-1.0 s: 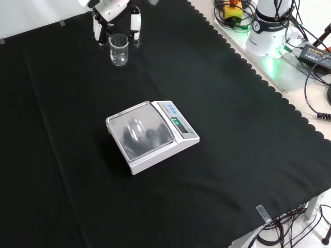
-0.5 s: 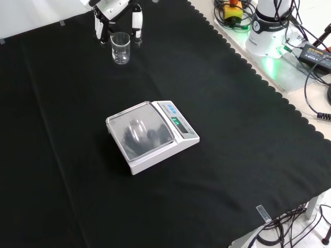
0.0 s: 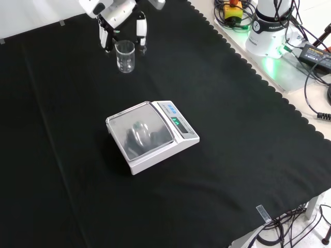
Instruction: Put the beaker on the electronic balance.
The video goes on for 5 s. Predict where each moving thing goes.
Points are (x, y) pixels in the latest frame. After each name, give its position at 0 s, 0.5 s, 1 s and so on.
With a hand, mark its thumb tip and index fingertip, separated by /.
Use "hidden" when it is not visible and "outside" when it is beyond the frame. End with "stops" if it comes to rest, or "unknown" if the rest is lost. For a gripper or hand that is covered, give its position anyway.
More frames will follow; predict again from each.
clear glass beaker: (125, 57) (131, 75) (137, 94) (138, 98) (137, 107) (133, 113) (134, 121) (134, 120) (133, 118) (134, 119) (133, 115)
five-fingered robot hand: (142, 51)/(110, 51) (147, 69)/(115, 71) (152, 86)/(120, 90) (153, 90)/(121, 95) (151, 98)/(122, 105) (146, 105)/(119, 112) (147, 115)/(121, 121) (146, 115)/(121, 121) (146, 114)/(120, 120) (147, 115)/(121, 121) (146, 113)/(119, 117)

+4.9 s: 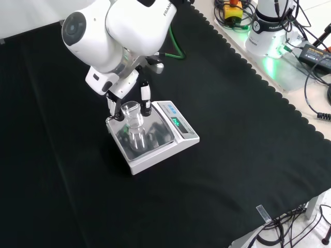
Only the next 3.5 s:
clear glass beaker: (133, 115) (132, 115) (132, 120) (134, 120) (135, 121) (136, 121) (137, 122) (139, 122)
five-fingered robot hand: (146, 113)/(119, 117) (145, 112)/(118, 117) (145, 118)/(120, 122) (147, 119)/(121, 124) (148, 121)/(122, 125) (149, 122)/(124, 127) (153, 123)/(121, 128) (157, 124)/(118, 129)

